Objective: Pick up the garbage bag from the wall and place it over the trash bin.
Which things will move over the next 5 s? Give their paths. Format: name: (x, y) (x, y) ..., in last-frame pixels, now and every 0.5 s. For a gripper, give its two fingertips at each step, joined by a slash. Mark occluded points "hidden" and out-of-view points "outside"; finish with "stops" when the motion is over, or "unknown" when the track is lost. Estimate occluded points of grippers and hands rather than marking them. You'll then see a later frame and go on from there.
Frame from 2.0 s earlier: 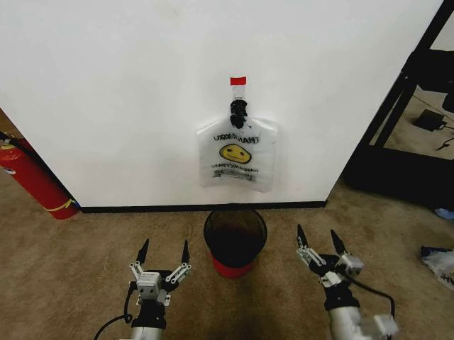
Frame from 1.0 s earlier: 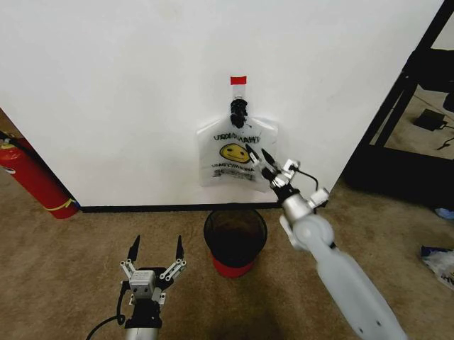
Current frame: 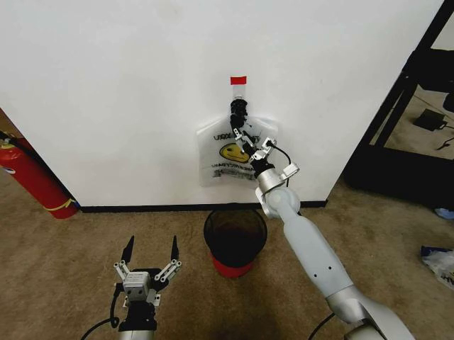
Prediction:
translucent smiley plastic bag with blue tape: (237, 151) (237, 151) (237, 151) (237, 151) (237, 151) (238, 151) (239, 155) (243, 162) (248, 169) (252, 174) (254, 176)
robot's left gripper: (134, 238)/(173, 237) (132, 238)/(171, 237) (130, 237)/(170, 236) (132, 236)/(171, 235) (133, 236)/(173, 234) (135, 233)/(174, 232) (139, 230)/(177, 230) (140, 225)/(177, 225) (143, 222)/(180, 222) stops
robot's right gripper: (244, 129)/(234, 121) (240, 124)/(230, 116) (238, 121)/(229, 114) (238, 117)/(234, 114) (240, 117)/(240, 117) (240, 134)/(240, 134) (240, 156)/(240, 156) (243, 178)/(243, 178) (250, 210)/(250, 210) (254, 228)/(254, 228) (251, 234)/(251, 234)

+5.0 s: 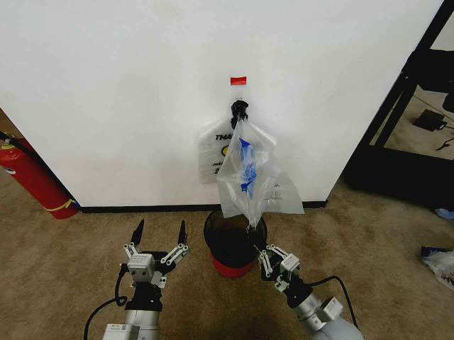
translucent smiley plastic bag with blue tape: (254, 176) (252, 176) (242, 163) (241, 161) (243, 163) (245, 165) (246, 165) (244, 166) (248, 169) (249, 169) (248, 164)
robot's left gripper: (144, 221)/(181, 221) (151, 220)/(186, 220) (185, 174)/(217, 185) (223, 153)/(253, 166) (231, 164)/(258, 173) (227, 165)/(251, 173) (233, 169)/(242, 172) (237, 164)/(237, 164) (236, 177)/(236, 177) (238, 176)/(238, 176) (241, 179)/(241, 179)
robot's right gripper: (251, 234)/(251, 234) (257, 226)/(256, 226) (253, 197)/(253, 197) (252, 199)/(252, 199) (255, 200)/(255, 201) (256, 200)/(256, 200) (257, 199)/(257, 199) (260, 200)/(259, 200) (260, 221)/(260, 221) (263, 221)/(263, 221) (290, 204)/(274, 214)

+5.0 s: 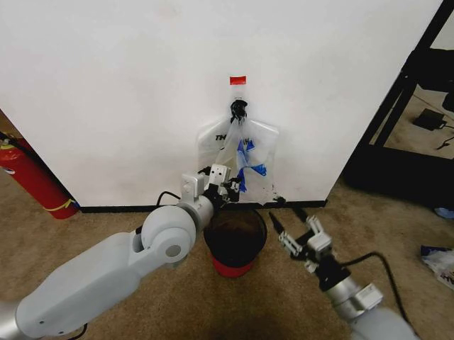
translucent smiley plastic bag with blue tape: (248, 164) (248, 164) (248, 164) (248, 164) (248, 164) (250, 164) (254, 171) (253, 181) (249, 179) (245, 189) (241, 201)
robot's left gripper: (241, 179)/(241, 179) (240, 179)/(240, 179) (240, 179)/(241, 179) (241, 179)/(241, 179) (241, 179)/(242, 179) (237, 177)/(237, 177) (240, 186)/(240, 186) (240, 196)/(240, 196) (238, 184)/(238, 184) (235, 204)/(235, 204) (219, 214)/(219, 214)
robot's right gripper: (290, 204)/(274, 214) (309, 154)/(283, 177) (269, 153)/(254, 177) (258, 156)/(252, 170) (264, 158)/(264, 159) (280, 155)/(280, 155) (287, 164)/(287, 164) (285, 178)/(285, 178) (288, 171)/(288, 171) (282, 181)/(282, 181) (260, 190)/(260, 190)

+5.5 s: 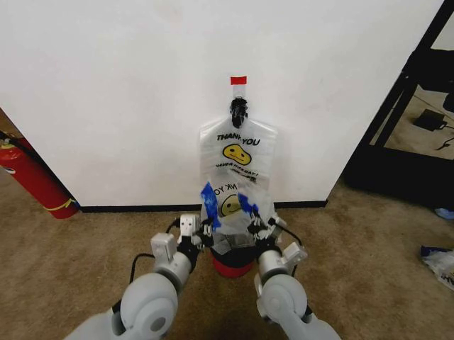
translucent smiley plastic bag with blue tape: (236, 214) (237, 220) (237, 226) (238, 232) (238, 229) (238, 225) stops
robot's left gripper: (213, 223)/(214, 223) (218, 235)/(219, 235) (217, 226)/(217, 226) (221, 239)/(221, 239) (220, 232)/(220, 232) (221, 236)/(221, 236) (225, 237)/(225, 237) (227, 240)/(227, 240) (229, 239)/(229, 239) (230, 238)/(230, 238) (226, 245)/(226, 245)
robot's right gripper: (255, 213)/(255, 213) (252, 218)/(252, 218) (248, 216)/(248, 216) (255, 236)/(255, 236) (247, 228)/(247, 228) (262, 224)/(257, 223) (281, 217)/(258, 226) (271, 217)/(259, 244) (259, 223)/(254, 238) (256, 228)/(255, 229) (267, 224)/(267, 224)

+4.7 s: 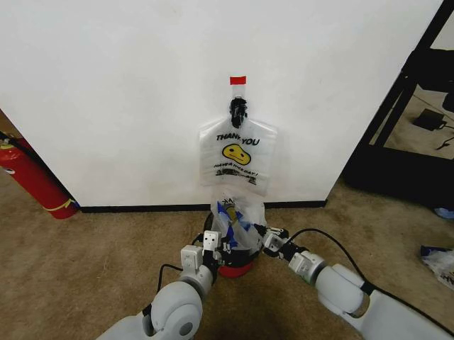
translucent smiley plastic bag with blue tape: (238, 222) (240, 227) (241, 237) (243, 244) stops
robot's left gripper: (229, 237)/(230, 238) (224, 249)/(224, 249) (221, 263)/(221, 263) (219, 267)/(219, 267) (218, 269)/(218, 269) (216, 266)/(216, 266) (223, 262)/(223, 262) (217, 267)/(228, 268) (208, 271)/(235, 277) (195, 241)/(225, 246) (185, 211)/(209, 216)
robot's right gripper: (256, 224)/(256, 224) (272, 228)/(272, 229) (281, 241)/(281, 241) (282, 247)/(282, 247) (281, 245)/(280, 245) (279, 240)/(279, 240) (277, 235)/(277, 235) (288, 241)/(278, 240) (303, 243)/(277, 244) (326, 238)/(296, 243) (342, 225)/(310, 230)

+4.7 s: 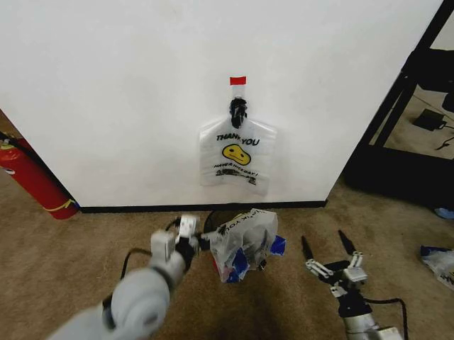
translucent smiley plastic bag with blue tape: (244, 244) (244, 244) (244, 244) (244, 244) (244, 244) (241, 242) (234, 234) (227, 226) (224, 223) (226, 227) (228, 231)
black mesh trash bin with red base: (235, 241) (235, 241) (235, 241) (235, 241) (236, 242) (233, 240) (224, 234) (215, 228) (210, 226) (213, 231) (216, 236)
robot's left gripper: (196, 218)/(224, 224) (189, 204)/(213, 208) (198, 210)/(219, 213) (203, 216)/(219, 218) (211, 219)/(216, 220) (213, 220)/(214, 220) (197, 220)/(198, 220) (190, 220)/(191, 219) (177, 220)/(178, 219) (188, 242)/(189, 241) (192, 241)/(193, 240)
robot's right gripper: (340, 231)/(308, 237) (349, 228)/(316, 232) (360, 222)/(325, 224) (363, 221)/(328, 222) (361, 222)/(326, 222) (360, 226)/(326, 226) (358, 226)/(324, 226) (353, 223)/(319, 223) (350, 222)/(317, 223) (347, 224)/(313, 226) (346, 226)/(312, 228)

